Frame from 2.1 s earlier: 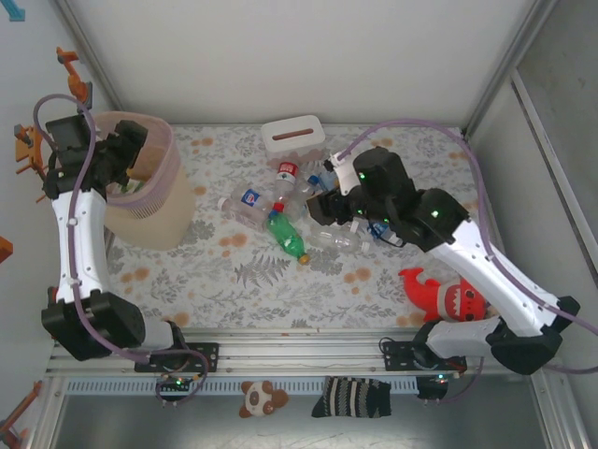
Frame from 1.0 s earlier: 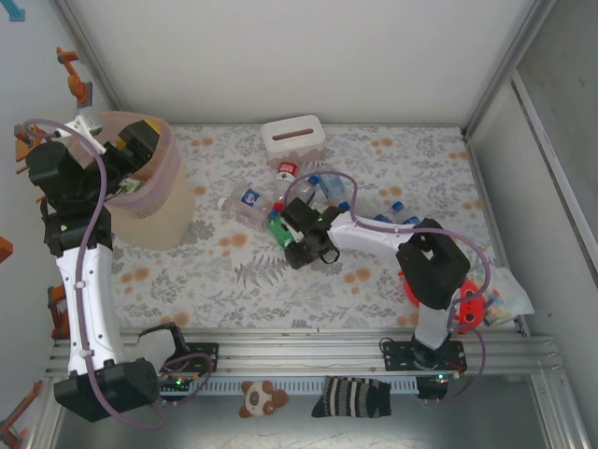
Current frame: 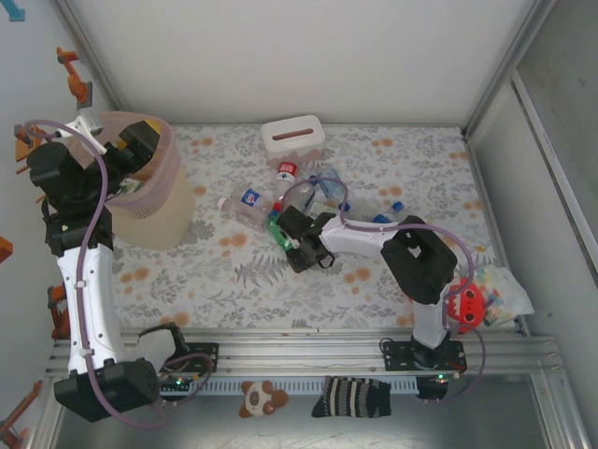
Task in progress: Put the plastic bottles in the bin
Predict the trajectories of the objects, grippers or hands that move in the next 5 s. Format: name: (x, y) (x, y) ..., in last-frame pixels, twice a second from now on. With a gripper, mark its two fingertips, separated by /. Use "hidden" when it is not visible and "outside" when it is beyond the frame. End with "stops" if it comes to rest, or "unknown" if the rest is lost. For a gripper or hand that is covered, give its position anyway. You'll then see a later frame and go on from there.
green plastic bottle: (285, 236) (285, 237) (286, 236) (290, 208) (294, 173) (294, 162) (296, 158) (296, 157) (260, 141) (200, 116) (114, 121)
robot's left gripper: (142, 135)/(158, 126) (142, 135)/(158, 125) (143, 135)/(157, 126) (163, 134)/(178, 130) (213, 137)/(229, 144) (275, 146)/(287, 163) (295, 149)/(302, 166) (297, 151)/(302, 165) (287, 142)/(295, 154) (193, 112)/(207, 114) (108, 123)/(117, 112)
robot's right gripper: (297, 265)/(307, 258) (298, 267)/(308, 260) (301, 266)/(309, 262) (300, 245)/(308, 241) (300, 214)/(308, 209) (297, 207)/(304, 201) (296, 207)/(304, 201) (297, 206)/(305, 200) (299, 212)/(322, 194) (310, 210)/(336, 193) (309, 211)/(335, 193)

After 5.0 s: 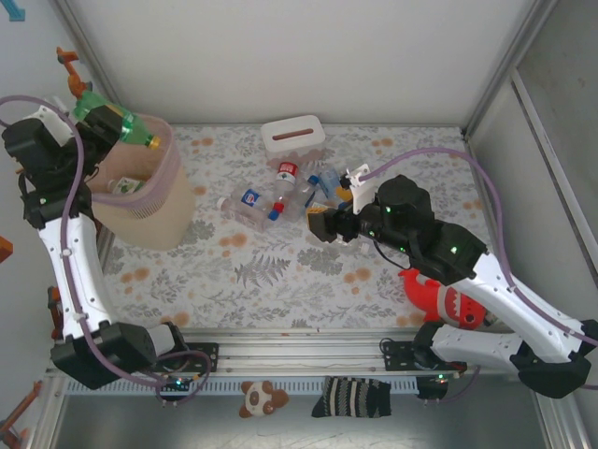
green plastic bottle: (114, 121) (118, 140) (136, 162) (137, 163) (137, 164) hidden hidden hidden (142, 178) stops
clear bottle with pale blue label: (332, 186) (332, 186) (332, 186) (332, 186) (332, 186) (332, 186) (332, 186) (332, 186) (332, 186) (334, 177) (336, 165)
robot's left gripper: (108, 123)/(118, 112) (112, 146)/(116, 131) (135, 173)/(141, 153) (130, 178)/(139, 149) (119, 165)/(129, 136) (122, 152)/(137, 127) (156, 162)/(171, 143) (167, 162)/(183, 146) (164, 156)/(182, 141) (150, 152)/(172, 141) (153, 163)/(170, 160)
robot's right gripper: (309, 211)/(335, 193) (310, 210)/(336, 192) (310, 211)/(337, 193) (312, 210)/(339, 193) (316, 205)/(345, 190) (318, 205)/(343, 194) (341, 204)/(361, 197) (330, 187)/(349, 180) (322, 186)/(341, 179) (325, 190)/(339, 185) (328, 173)/(340, 169)

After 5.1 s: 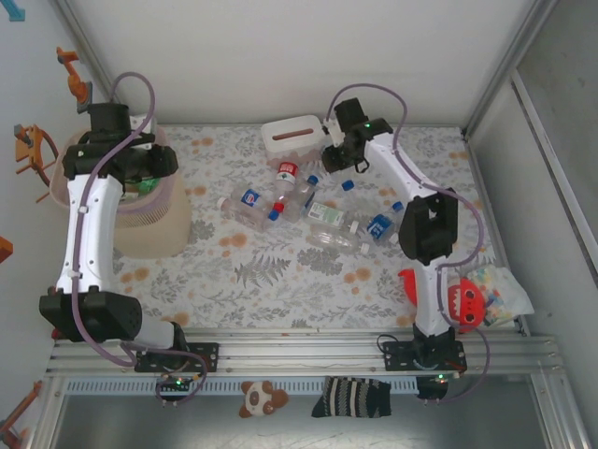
green plastic bottle: (145, 180) (149, 179) (159, 178) (164, 177) (164, 176) (164, 176) hidden hidden hidden hidden (162, 174)
clear bottle with pale blue label: (336, 163) (347, 145) (353, 142) (351, 141) (342, 132) (332, 130) (317, 142) (310, 146) (306, 144) (283, 140) (192, 138)
beige bin with pink rim: (125, 190) (130, 190) (140, 188) (147, 186) stops
robot's left gripper: (158, 164)/(172, 162) (170, 161)/(172, 161) (187, 161)/(188, 161) (181, 153)/(200, 152) (201, 126)/(217, 133) (257, 108)/(267, 129) (304, 114)/(308, 140) (314, 122)/(315, 140) (315, 123)/(315, 140) (286, 112)/(294, 126) (165, 112)/(187, 114)
robot's right gripper: (329, 165)/(342, 160) (340, 147)/(353, 143) (347, 144)/(361, 139) (346, 144)/(360, 141) (337, 136)/(347, 132) (330, 138)/(335, 130) (315, 155)/(318, 145) (311, 161)/(314, 150) (311, 165)/(316, 147) (335, 171)/(349, 148) (337, 171)/(354, 150)

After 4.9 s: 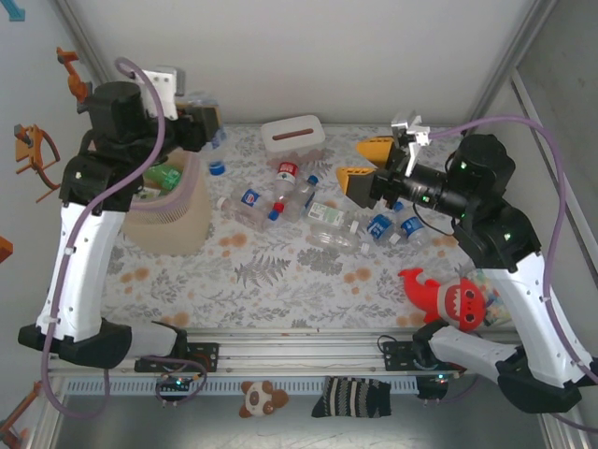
clear bottle with pale blue label: (207, 131) (132, 166) (132, 183) (130, 188) stops
robot's left gripper: (195, 107)/(215, 111) (106, 135)/(128, 130) (105, 160)/(125, 154) (109, 186)/(137, 177) (93, 160)/(129, 146) (112, 172)/(129, 165) (123, 177)/(139, 170) (118, 153)/(135, 145) (141, 160)/(158, 152) (146, 164)/(164, 155) (146, 164)/(164, 155)
robot's right gripper: (339, 171)/(356, 150) (336, 171)/(353, 151) (334, 179)/(351, 158) (333, 183)/(350, 162) (337, 183)/(354, 162) (336, 182)/(354, 162) (325, 173)/(347, 165) (316, 171)/(338, 174) (305, 176)/(323, 184) (300, 183)/(317, 191) (299, 186)/(315, 195)

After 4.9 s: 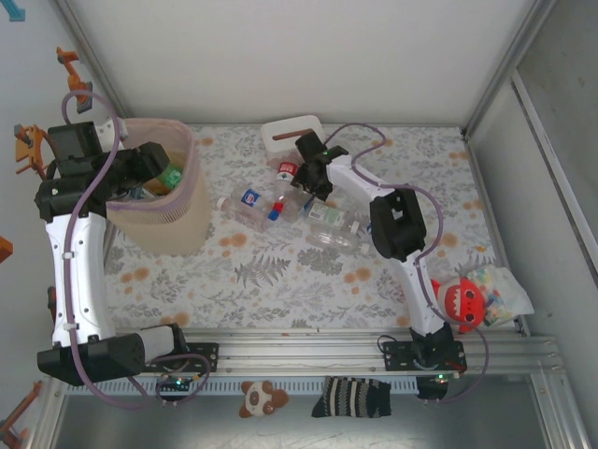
square Fiji bottle with blue cap: (299, 199) (298, 198) (298, 198) (303, 194) (298, 236) (296, 263) (298, 268) (296, 265) (293, 248) (299, 209) (311, 187)
robot's left gripper: (146, 164)/(164, 155) (145, 164)/(163, 155) (144, 164)/(163, 156) (145, 164)/(163, 156) (145, 164)/(163, 156) (145, 164)/(163, 156) (144, 164)/(163, 156) (145, 164)/(163, 156) (152, 162)/(170, 155) (199, 151)/(213, 154) (260, 164)/(264, 197)
robot's right gripper: (299, 186)/(316, 195) (297, 184)/(313, 193) (299, 183)/(314, 190) (300, 178)/(315, 182) (285, 225)/(302, 223) (285, 253)/(301, 248) (283, 252)/(308, 249) (286, 256)/(306, 255) (284, 241)/(302, 240) (279, 191)/(298, 186) (295, 175)/(310, 158)

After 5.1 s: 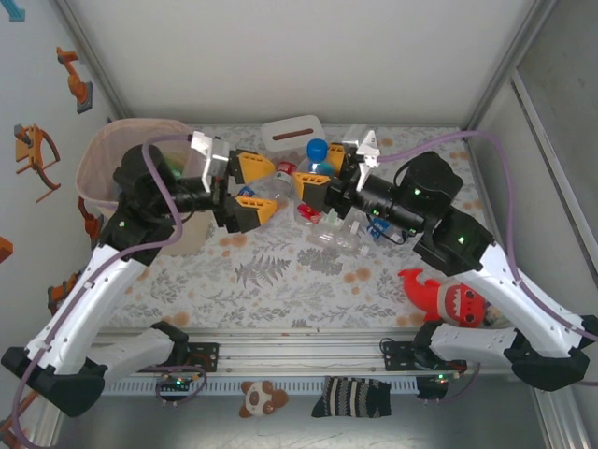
square Fiji bottle with blue cap: (313, 183) (308, 186) (303, 182) (298, 178) (217, 156) (136, 134) (143, 150) (147, 160) (148, 161) (148, 159) (151, 165)
robot's left gripper: (273, 170)/(274, 207) (309, 188)/(303, 223) (315, 199)/(307, 225) (304, 194)/(300, 215) (227, 144)/(241, 157) (137, 158)/(157, 155) (142, 163)/(149, 148) (151, 161)/(152, 137) (147, 165)/(146, 133) (143, 136)/(143, 115) (158, 148)/(161, 130)
robot's right gripper: (296, 175)/(310, 155) (291, 185)/(300, 160) (291, 185)/(299, 160) (305, 185)/(321, 152) (323, 177)/(347, 147) (318, 177)/(344, 150) (316, 177)/(342, 150) (321, 180)/(348, 154) (328, 179)/(355, 155) stops

